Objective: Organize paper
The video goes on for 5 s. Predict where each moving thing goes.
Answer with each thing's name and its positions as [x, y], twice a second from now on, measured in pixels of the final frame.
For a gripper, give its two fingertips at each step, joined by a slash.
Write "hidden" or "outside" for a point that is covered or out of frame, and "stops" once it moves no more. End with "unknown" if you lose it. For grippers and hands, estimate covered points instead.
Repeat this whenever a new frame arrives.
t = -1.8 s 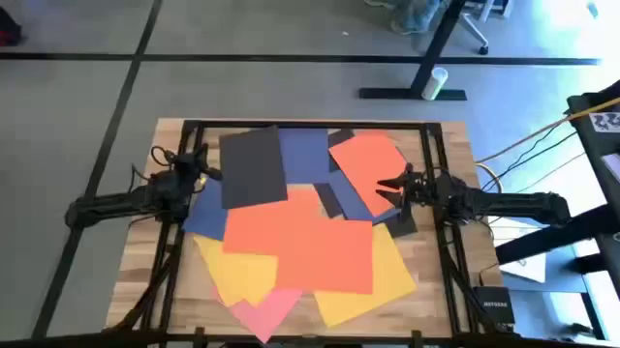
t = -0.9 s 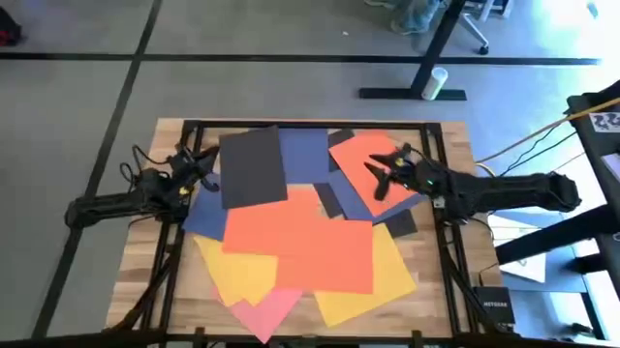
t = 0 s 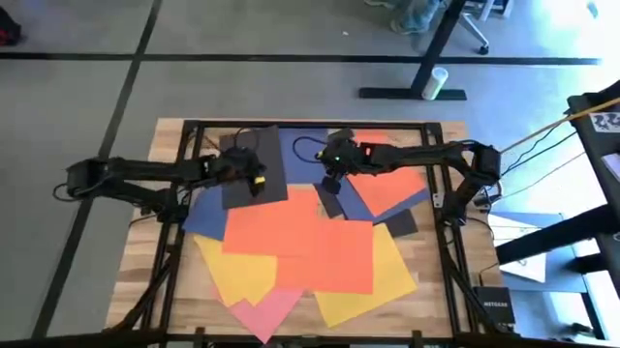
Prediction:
orange paper sheet: [376, 174] [376, 174] [382, 178] [380, 183] [380, 184] [376, 187] [367, 194] [361, 199] stops
orange paper sheet: [273, 222] [273, 222] [272, 227] [274, 244] stops
orange paper sheet: [325, 255] [325, 255] [325, 259] [325, 266] stops
blue paper sheet: [375, 182] [375, 182] [377, 189] [378, 197] [378, 198] [375, 200] [366, 206] [361, 210] stops
blue paper sheet: [288, 156] [288, 156] [294, 165] [296, 181] [296, 184] [296, 185] [294, 188] stops
blue paper sheet: [234, 213] [234, 213] [234, 215] [234, 225] stops
black paper sheet: [252, 167] [252, 167] [245, 160] [243, 172] stops
black paper sheet: [363, 210] [363, 210] [366, 217] [369, 223] [369, 224] [365, 227] [356, 234] [350, 239] stops
black paper sheet: [331, 174] [331, 174] [334, 185] [334, 199] [334, 202] [334, 202] hidden hidden hidden hidden hidden
yellow paper sheet: [357, 275] [357, 275] [356, 279] [354, 287] stops
left gripper: [254, 186]/[262, 168] [250, 174]/[254, 161] [243, 168]/[246, 157] [241, 176]/[244, 166] [254, 180]/[260, 170] [269, 183]/[276, 173] [281, 186]/[287, 177] [289, 188]/[294, 179] [296, 187]/[301, 177] [307, 182]/[316, 171] [314, 186]/[320, 178]
right gripper: [324, 169]/[320, 157] [312, 175]/[308, 165] [320, 190]/[316, 182] [325, 210]/[321, 202] [335, 199]/[331, 191] [345, 191]/[341, 182] [352, 197]/[349, 188] [348, 199]/[345, 190] [339, 195]/[336, 187] [352, 195]/[349, 187] [356, 198]/[353, 189]

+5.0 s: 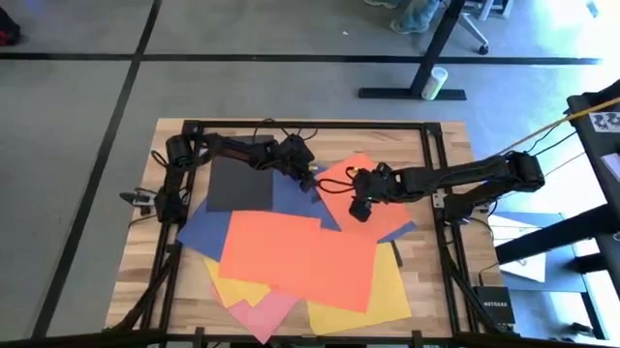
orange paper sheet: [362, 198] [362, 198] [320, 195] [284, 201] [273, 239] [260, 255] [255, 252] [258, 258] [256, 262] [255, 266] [253, 268]
orange paper sheet: [272, 247] [269, 255] [261, 258] [255, 261] stops
blue paper sheet: [361, 210] [363, 218] stops
left gripper: [314, 186]/[320, 178] [315, 184]/[320, 179] [270, 202]/[273, 198] [230, 223]/[233, 219] [212, 249]/[215, 244] [201, 272]/[204, 267] [201, 268]/[204, 262] [203, 272]/[207, 267] [202, 272]/[206, 267] [201, 272]/[205, 267] [219, 272]/[220, 263]
right gripper: [356, 198]/[353, 189] [357, 204]/[355, 195] [370, 223]/[372, 214] [379, 239]/[385, 229] [375, 243]/[382, 235] [366, 240]/[374, 230] [365, 241]/[373, 231] [361, 239]/[369, 229] [359, 240]/[367, 231] [358, 240]/[365, 232] [356, 234]/[363, 225]

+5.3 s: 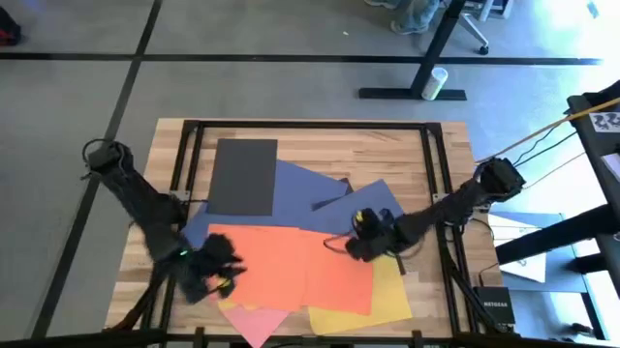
orange paper sheet: [251, 268] [251, 268] [251, 268] [250, 268] [250, 268] [250, 268] [251, 268] [249, 272] [247, 279] [245, 285] [245, 285]
orange paper sheet: [253, 262] [253, 262] [253, 262] [252, 262] [251, 262] [251, 262] [251, 262] [249, 266] [245, 273] [242, 278] [242, 278]
blue paper sheet: [362, 223] [368, 217] [384, 200] [370, 211] [357, 222] [353, 224] [352, 222] [357, 211] [367, 197] [374, 185] [374, 184]
blue paper sheet: [294, 196] [294, 196] [294, 196] [294, 197] [294, 197] [294, 197] [293, 196] [290, 200] [286, 208] [283, 214] [283, 214]
blue paper sheet: [233, 229] [233, 229] [233, 229] [233, 229] [233, 229] [233, 229] [233, 229] [232, 233] [229, 239] [227, 244] [227, 244]
black paper sheet: [243, 177] [243, 177] [243, 177] [243, 177] [242, 177] [242, 177] [241, 177] [240, 180] [238, 185] stops
black paper sheet: [353, 245] [356, 240] [366, 227] hidden hidden hidden hidden hidden hidden [357, 233] [357, 233]
yellow paper sheet: [246, 266] [246, 266] [246, 266] [246, 266] [246, 266] [246, 266] [246, 266] [244, 270] [240, 276] [237, 281] [237, 281]
pink paper sheet: [263, 294] [263, 294] [263, 294] [263, 294] [263, 294] [263, 294] [263, 294] [261, 297] [257, 303] [255, 307] [255, 307]
left gripper: [246, 271]/[242, 258] [270, 237]/[274, 224] [278, 239]/[283, 229] [285, 230]/[291, 220] [292, 221]/[300, 211] [309, 206]/[315, 197] [315, 198]/[321, 191] [314, 201]/[319, 194] [310, 207]/[315, 199] [309, 208]/[314, 200] [317, 191]/[324, 181]
right gripper: [355, 224]/[362, 214] [356, 207]/[361, 197] [366, 206]/[369, 198] [365, 206]/[369, 199] [364, 207]/[368, 199] [373, 219]/[381, 209] [385, 217]/[392, 209] [386, 211]/[393, 203] [384, 204]/[390, 195] [383, 198]/[390, 189] [392, 195]/[399, 186]

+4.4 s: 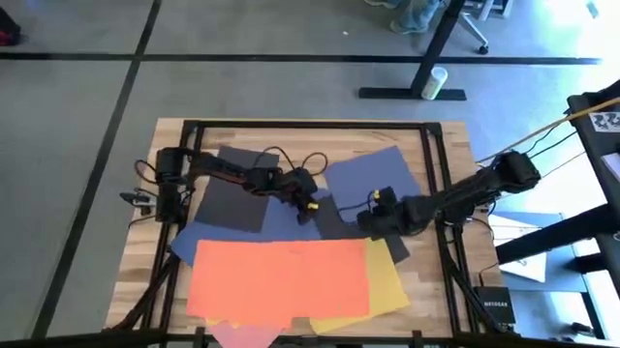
blue paper sheet: [374, 185] [374, 184] [374, 184] [366, 178] [371, 195] [372, 193] [374, 191] [375, 193] [376, 201] [374, 194] [379, 192]
black paper sheet: [357, 233] [357, 233] [357, 233] [357, 233] [357, 233] [357, 233] [357, 233] [360, 246] stops
left gripper: [307, 212]/[312, 204] [315, 194]/[322, 185] [324, 177]/[332, 166] [321, 186]/[326, 176] [316, 205]/[322, 198] [316, 204]/[322, 198] [317, 204]/[323, 198] [321, 222]/[325, 216] stops
right gripper: [382, 198]/[388, 189] [390, 195]/[397, 187] [399, 192]/[406, 184] [384, 188]/[390, 180] [395, 194]/[402, 187] [396, 195]/[403, 187] [396, 195]/[403, 188] [387, 179]/[393, 171] [375, 183]/[382, 175] [369, 178]/[376, 170] [359, 171]/[364, 163]

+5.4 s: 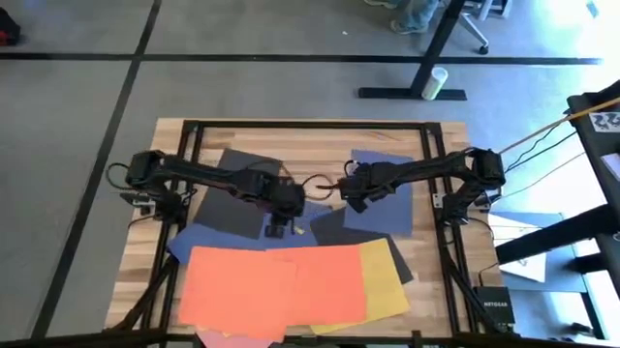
blue paper sheet: [379, 192] [379, 192] [393, 179] [389, 172] [385, 171] [389, 170] [385, 172] [388, 172] stops
left gripper: [289, 225]/[294, 217] [254, 222]/[259, 214] [253, 222]/[258, 214] [253, 222]/[258, 214] [253, 222]/[258, 214] [253, 222]/[258, 214] [253, 222]/[258, 213] [253, 221]/[258, 212] [254, 220]/[259, 211] [258, 221]/[263, 212] [264, 241]/[270, 232]
right gripper: [361, 178]/[365, 170] [365, 176]/[368, 168] [378, 164]/[381, 156] [374, 160]/[377, 152] [370, 159]/[373, 151] [374, 158]/[377, 150] [368, 160]/[371, 152] [368, 160]/[370, 151] [367, 160]/[369, 149] [363, 159]/[365, 146] [343, 197]/[345, 183]

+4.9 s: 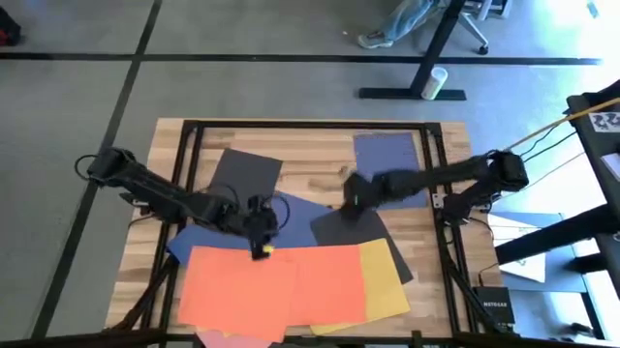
blue paper sheet: [280, 222] [280, 222] [280, 222] [280, 222] [280, 222] [302, 204] [323, 186] [345, 167] [359, 168] [373, 169] [387, 169]
black paper sheet: [238, 193] [238, 193] [238, 193] [238, 193] [238, 193] [241, 186] [244, 178] [247, 170] stops
left gripper: [263, 242]/[269, 232] [268, 239]/[273, 232] [265, 249]/[270, 245] [260, 250]/[264, 246] stops
right gripper: [348, 192]/[350, 178] [325, 217]/[327, 201] [316, 207]/[314, 193] [320, 211]/[318, 199] [317, 213]/[316, 206] [333, 195]/[333, 188] [348, 177]/[351, 170] [364, 159]/[368, 153] [377, 164]/[381, 157] [389, 169]/[395, 162] [402, 174]/[408, 166]

